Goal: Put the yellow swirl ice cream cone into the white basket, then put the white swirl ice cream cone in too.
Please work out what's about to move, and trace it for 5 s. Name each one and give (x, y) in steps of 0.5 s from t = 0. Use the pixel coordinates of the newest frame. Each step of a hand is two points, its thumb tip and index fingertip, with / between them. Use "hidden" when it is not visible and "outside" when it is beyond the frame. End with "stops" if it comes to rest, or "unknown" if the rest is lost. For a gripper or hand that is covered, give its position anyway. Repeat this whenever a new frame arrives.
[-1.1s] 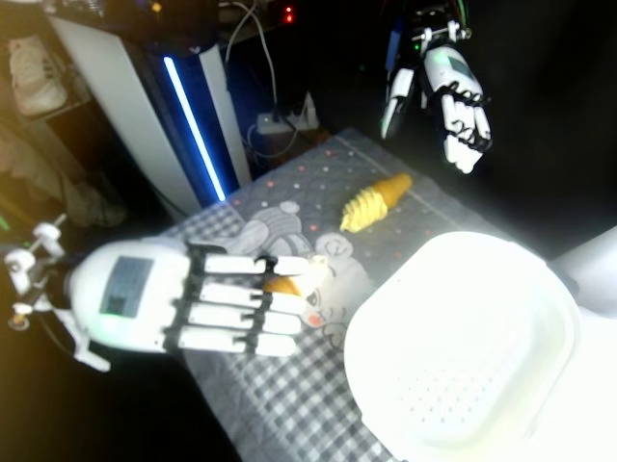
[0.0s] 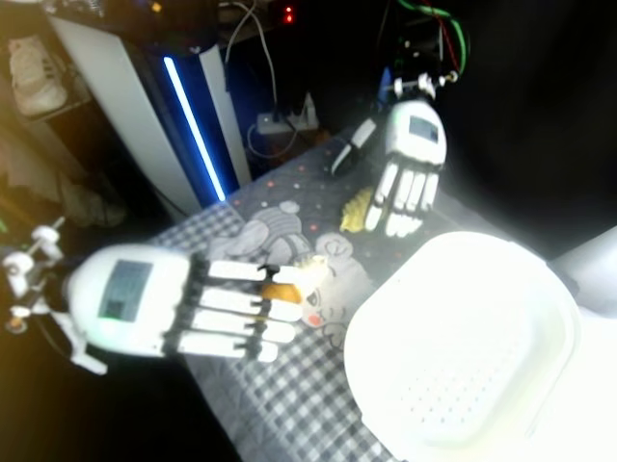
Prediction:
yellow swirl ice cream cone: (376, 202) (375, 202) (373, 202) (387, 195) (442, 197) (485, 242) (448, 285) (444, 296) stops
left robot hand: (231, 262)/(301, 276) (232, 261)/(300, 276) (232, 260)/(303, 275) (232, 260)/(302, 275) (237, 261)/(303, 276) (247, 263)/(309, 276) (252, 263)/(319, 269) (251, 245)/(319, 240) (272, 236)/(337, 228) (292, 248)/(348, 253) (294, 263)/(339, 270)
right robot hand: (333, 173)/(368, 229) (339, 187)/(363, 240) (357, 198)/(363, 242) (371, 186)/(385, 229) (412, 191)/(448, 237) (446, 237)/(510, 285) (430, 259)/(504, 323) (401, 200)/(484, 250) (370, 135)/(443, 151) (363, 122)/(442, 131) (361, 123)/(435, 132)

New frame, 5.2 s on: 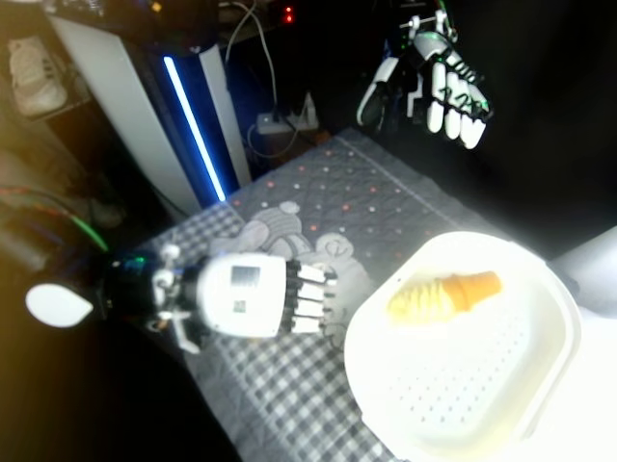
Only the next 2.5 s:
white swirl ice cream cone: (287, 292) (276, 300) (362, 301) hidden hidden hidden
left robot hand: (294, 269)/(335, 277) (284, 273)/(325, 282) (377, 253)/(435, 249) (451, 325)/(509, 345) (453, 291)/(573, 339) (388, 214)/(567, 257)
right robot hand: (360, 123)/(433, 132) (360, 126)/(428, 136) (356, 125)/(425, 140) (353, 131)/(421, 150) (350, 132)/(417, 152) (359, 119)/(434, 131)

